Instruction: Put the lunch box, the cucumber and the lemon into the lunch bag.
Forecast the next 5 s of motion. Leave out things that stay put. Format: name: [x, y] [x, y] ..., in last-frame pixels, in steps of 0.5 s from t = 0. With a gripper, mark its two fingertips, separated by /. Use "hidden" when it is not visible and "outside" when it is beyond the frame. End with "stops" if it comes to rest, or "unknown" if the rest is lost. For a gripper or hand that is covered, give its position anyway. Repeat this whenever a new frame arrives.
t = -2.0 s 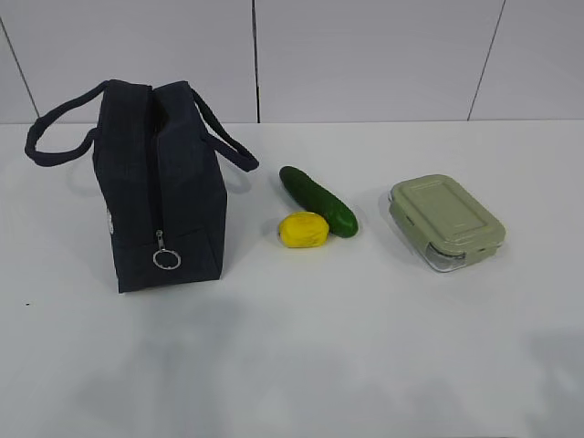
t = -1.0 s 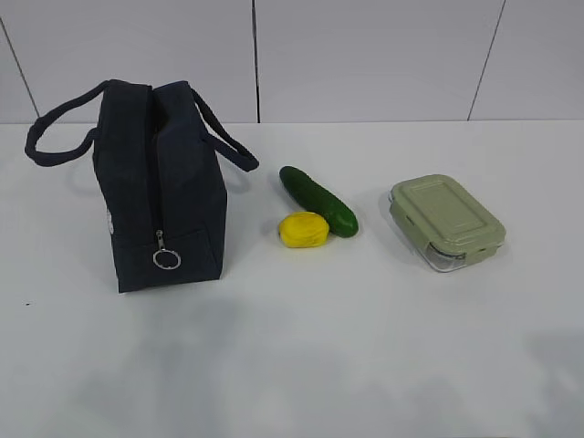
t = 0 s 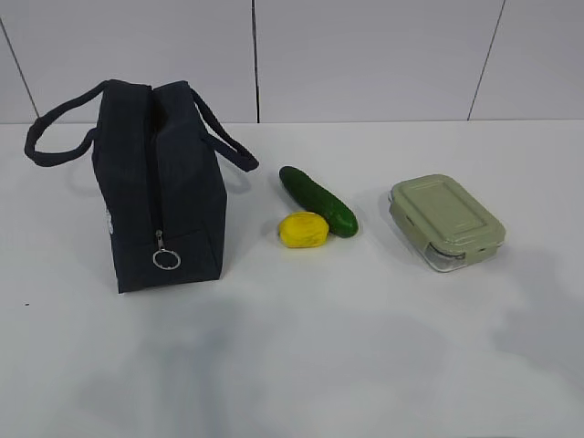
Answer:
robot's right gripper: outside outside [549, 165]/outside [483, 145]/[511, 140] [490, 143]/[512, 149] [492, 157]/[513, 164] [479, 187]/[502, 197] [468, 182]/[493, 193] [458, 188]/[480, 197] [456, 195]/[475, 201] [443, 199]/[461, 207]

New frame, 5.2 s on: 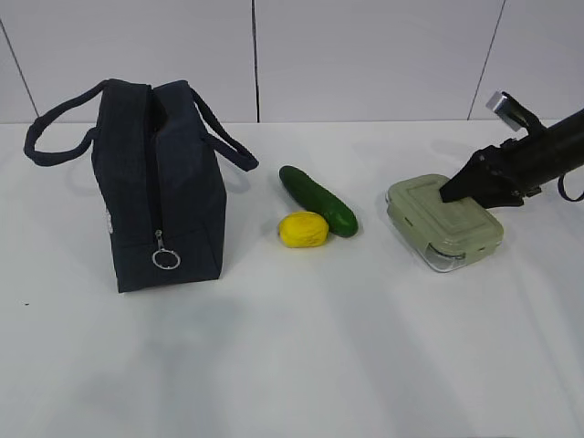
green-lidded lunch box: [444, 222] [453, 222] [455, 223] [451, 223] [433, 224] [426, 224] [426, 224] [426, 223] [425, 223] [423, 223] [418, 222]
robot's right gripper: [443, 198]/[460, 207] [461, 203]/[476, 208] [480, 206]/[498, 212] [483, 219]/[504, 230] [449, 222]/[471, 233] [448, 222]/[469, 233] [446, 206]/[478, 228] [456, 184]/[483, 209] [451, 199]/[477, 223] [447, 216]/[461, 232] [441, 214]/[453, 229]

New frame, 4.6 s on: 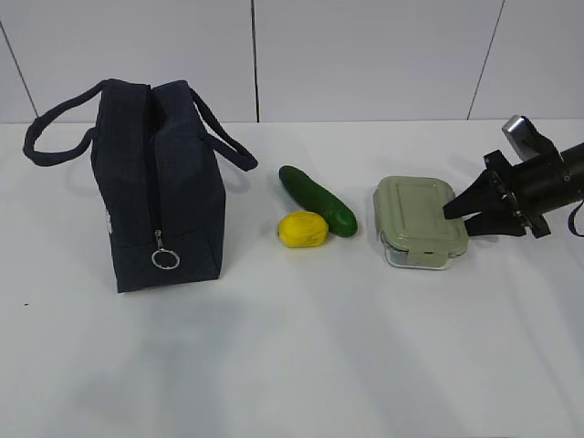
green-lidded lunch box: [421, 222] [417, 222] [414, 222] [414, 222] [414, 222] [407, 222] [402, 223] stops
robot's right gripper: [446, 214]/[459, 229] [439, 212]/[451, 227] [437, 211]/[452, 228] [438, 203]/[454, 220] [433, 209]/[448, 227] [419, 209]/[433, 228] [413, 210]/[427, 228] stops

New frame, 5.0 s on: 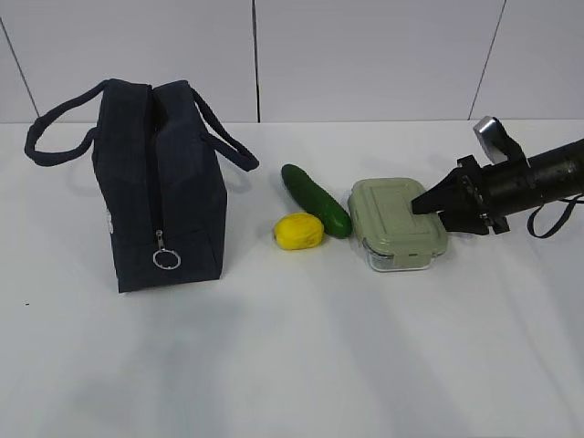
green-lidded lunch box: [398, 224] [398, 224] [399, 224] [400, 223] [401, 222] [400, 212] [397, 202] [384, 166] [371, 122] [327, 87] [304, 73]
robot's left gripper: outside outside outside outside outside outside outside outside outside outside outside/[24, 110]
robot's right gripper: [413, 211]/[425, 225] [413, 211]/[425, 225] [414, 211]/[425, 225] [414, 211]/[424, 225] [415, 207]/[426, 221] [417, 201]/[429, 216] [411, 186]/[423, 200] [397, 149]/[408, 166] [395, 103]/[405, 123] [348, 73]/[356, 97] [330, 43]/[339, 69]

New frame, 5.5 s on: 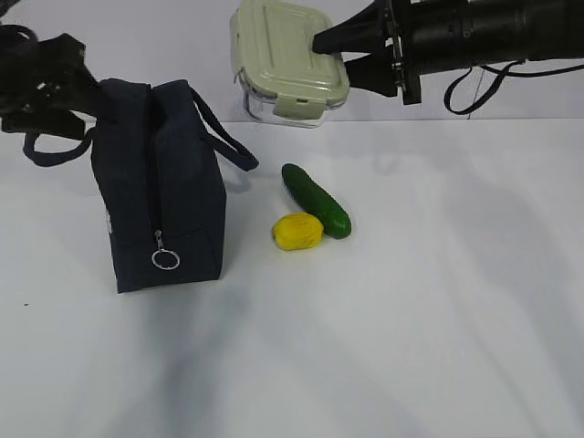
dark blue lunch bag: [159, 186] [159, 186] [156, 183] [153, 168] [162, 172] [163, 163] [151, 168] [148, 180] [145, 190] [143, 194] [142, 196]
green-lidded lunch box: [288, 62] [250, 73] [237, 70] [239, 102] [226, 120] [204, 134] [179, 149] [170, 163] [163, 176] [165, 189] [161, 200]
robot's left gripper: [87, 128]/[117, 114] [110, 144]/[126, 138] [126, 131]/[127, 130] [140, 107]/[141, 107] [157, 91]/[158, 91] [179, 98]/[179, 97] [171, 103]/[172, 103] [161, 109]/[162, 109] [164, 129]/[165, 129] [169, 140]/[170, 140] [170, 142]/[170, 142]
robot's right gripper: [314, 47]/[323, 72] [276, 56]/[287, 82] [265, 53]/[276, 80] [264, 87]/[275, 111] [260, 122]/[270, 145] [226, 120]/[237, 143] [195, 131]/[208, 153] [175, 150]/[188, 171] [181, 166]/[195, 186] [184, 184]/[198, 203] [182, 180]/[197, 203]

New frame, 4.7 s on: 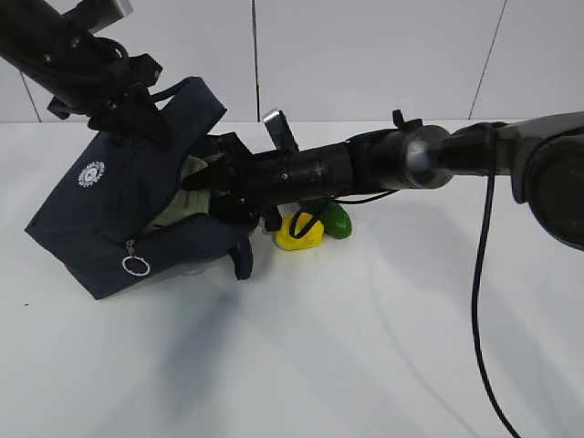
green-lidded lunch box: [166, 194] [157, 205] [155, 206] stops
green cucumber: [316, 201] [316, 201] [316, 201] [316, 201] [316, 201] [316, 201] [316, 201] [316, 201] [316, 202] [309, 178] [297, 130]
robot's left gripper: [169, 141]/[170, 140] [170, 142]/[170, 142] [167, 142]/[168, 142] [147, 137]/[147, 136] [145, 140]/[146, 140] [145, 142]/[145, 142] [144, 144]/[145, 144] [144, 146]/[145, 145] [144, 147]/[144, 146] [143, 147]/[144, 147] [143, 143]/[144, 142]
robot's right gripper: [184, 184]/[198, 205] [177, 178]/[192, 202] [189, 173]/[202, 198] [212, 150]/[228, 172] [277, 137]/[302, 142] [302, 139]/[336, 137] [287, 171]/[320, 166] [287, 197]/[319, 190] [294, 199]/[315, 194] [298, 200]/[316, 195] [275, 121]/[295, 121]

